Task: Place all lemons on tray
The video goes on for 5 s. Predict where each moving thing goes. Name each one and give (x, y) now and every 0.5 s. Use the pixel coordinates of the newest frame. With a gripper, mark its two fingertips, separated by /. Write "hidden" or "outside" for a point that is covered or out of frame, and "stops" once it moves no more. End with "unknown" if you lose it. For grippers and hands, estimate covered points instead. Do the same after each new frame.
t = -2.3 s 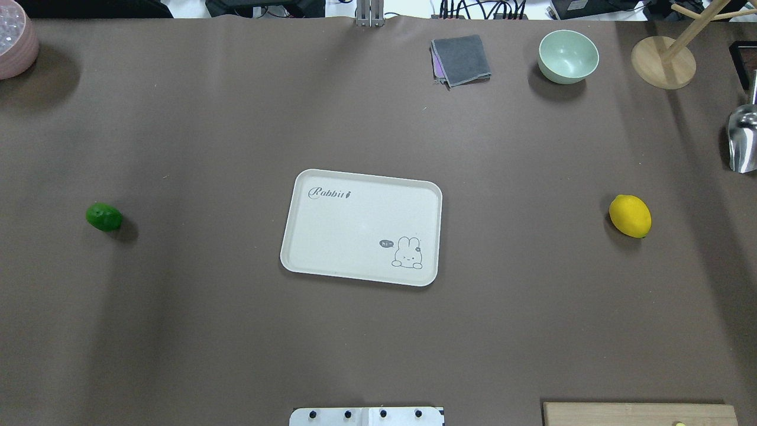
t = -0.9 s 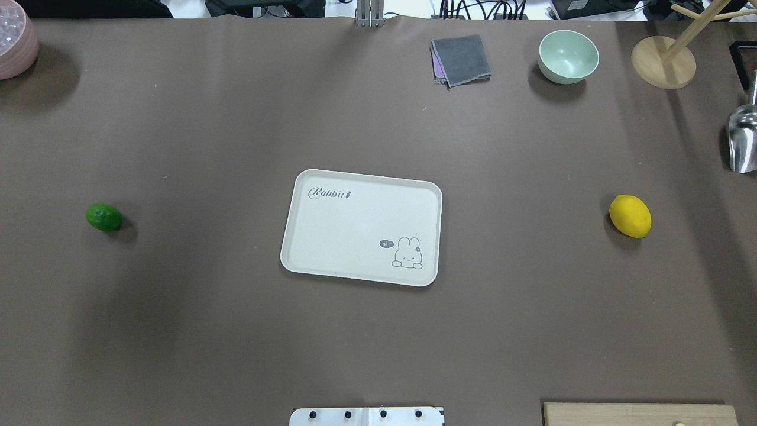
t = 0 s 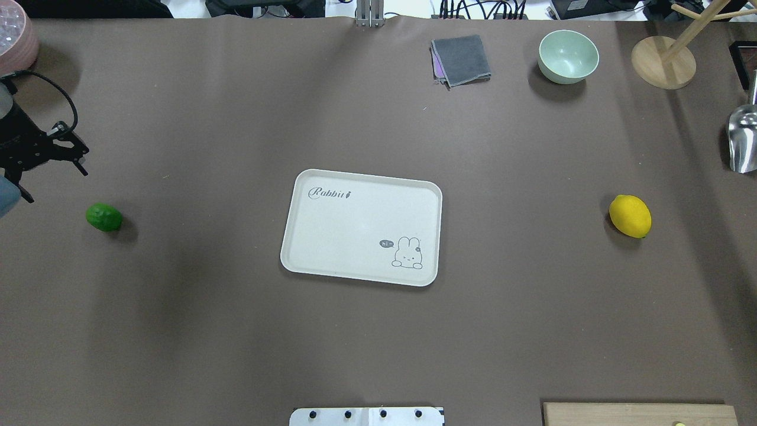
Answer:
green lime: (104, 218) (104, 218) (104, 218) (103, 219) (101, 222) (104, 225) (102, 225) (97, 211) (110, 184) (142, 159) (174, 151)
yellow lemon: (629, 215) (629, 215) (629, 215) (629, 215) (629, 216) (627, 218) (627, 216) (611, 199) (549, 180) (455, 189) (417, 201)
robot's left gripper: (33, 200)/(83, 175) (51, 199)/(94, 171) (64, 215)/(102, 185) (77, 238)/(112, 207) (88, 237)/(113, 215) (100, 236)/(121, 220) (97, 234)/(122, 222) (79, 217)/(107, 215) (104, 181)/(134, 181) (130, 162)/(159, 162) (171, 154)/(199, 154)
robot's right gripper: outside (730, 162)/outside (652, 182)/(697, 185) (622, 195)/(665, 194) (611, 207)/(652, 205) (605, 217)/(645, 214) (609, 221)/(638, 219) (608, 205)/(637, 204) (530, 177)/(560, 177) (434, 193)/(465, 192) (396, 202)/(426, 202)

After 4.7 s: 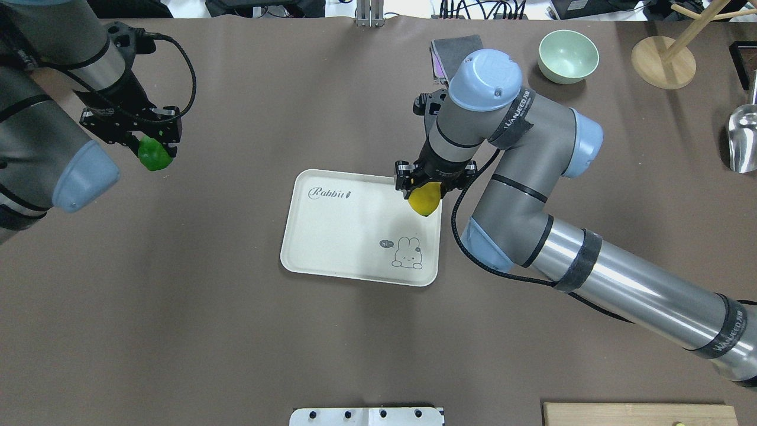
green lime: (154, 153) (189, 150) (233, 147) (285, 168) (311, 191) (313, 198) stops
yellow lemon: (425, 195) (411, 205) (405, 212) stops
robot's left gripper: (146, 155)/(174, 155) (183, 153)/(211, 153) (224, 151)/(252, 149) (277, 171)/(302, 168) (301, 193)/(325, 191) (295, 201)/(328, 198) (246, 186)/(291, 183) (117, 154)/(165, 156) outside/(33, 168) outside outside
robot's right gripper: (409, 197)/(440, 196) (395, 206)/(425, 206) (387, 210)/(428, 208) (441, 177)/(483, 180) (537, 170)/(582, 176) (636, 172)/(685, 178) outside outside outside outside outside

